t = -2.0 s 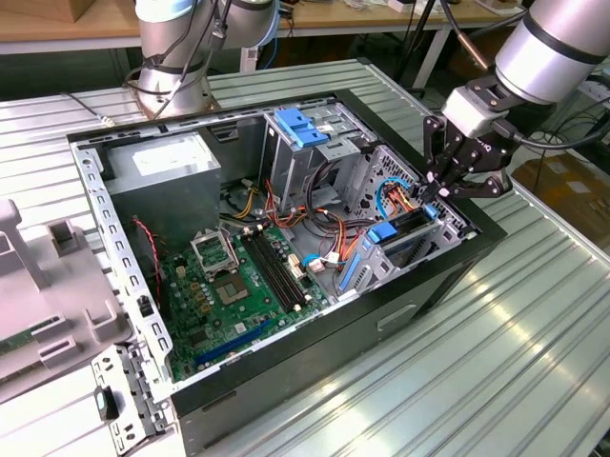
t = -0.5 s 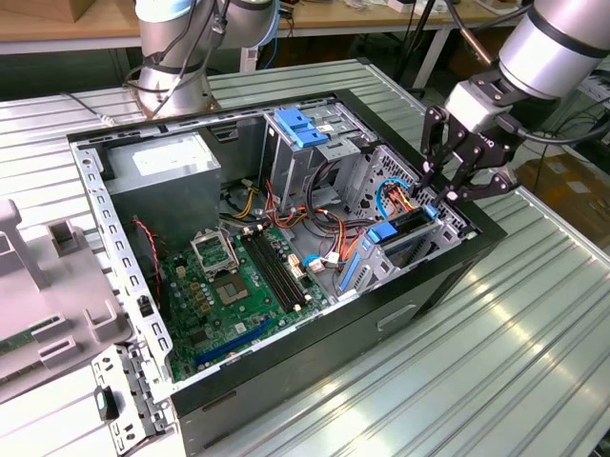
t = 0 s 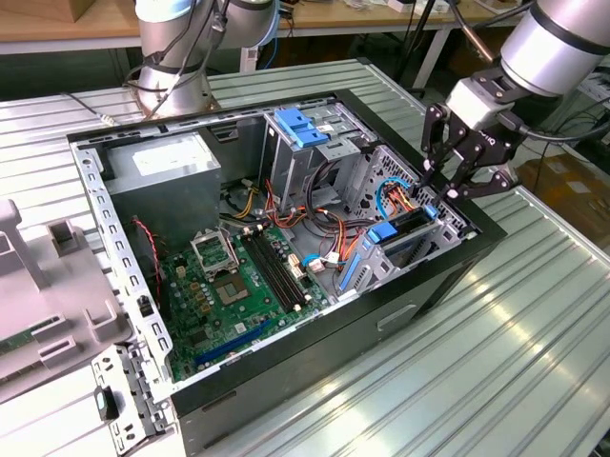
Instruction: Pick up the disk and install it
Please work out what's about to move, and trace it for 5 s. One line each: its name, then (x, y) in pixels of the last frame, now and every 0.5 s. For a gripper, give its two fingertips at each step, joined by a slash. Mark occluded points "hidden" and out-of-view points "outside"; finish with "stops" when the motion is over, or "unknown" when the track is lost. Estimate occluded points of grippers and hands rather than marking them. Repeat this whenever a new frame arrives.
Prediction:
gripper: (428, 185)/(441, 199) (428, 184)/(441, 199) (415, 182)/(427, 197) (413, 184)/(426, 200) (416, 189)/(422, 196) (418, 190)/(421, 194) (418, 191)/(421, 194) (419, 192)/(422, 196) (423, 198)/(426, 202) (425, 203)/(428, 207) (424, 206)/(427, 210)

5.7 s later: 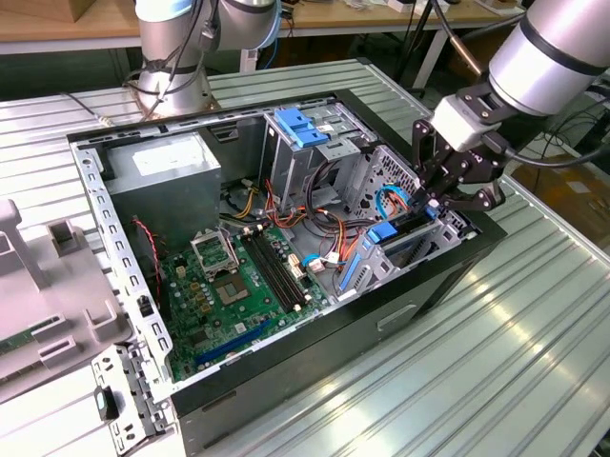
gripper: (419, 204)/(422, 208) (415, 205)/(418, 209) (413, 207)/(417, 211) stops

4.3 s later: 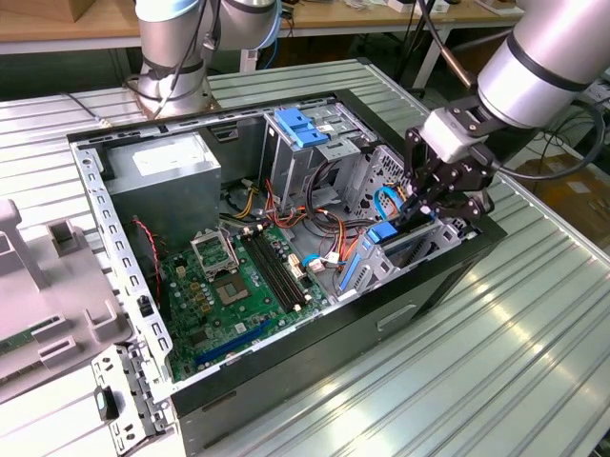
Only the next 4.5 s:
gripper: (412, 209)/(415, 213) (411, 211)/(414, 215) (409, 209)/(415, 217) (410, 203)/(419, 215) (412, 197)/(422, 209) (413, 198)/(416, 202) (410, 204)/(411, 205) (407, 209)/(408, 209) (407, 208)/(408, 208) (414, 198)/(414, 198)

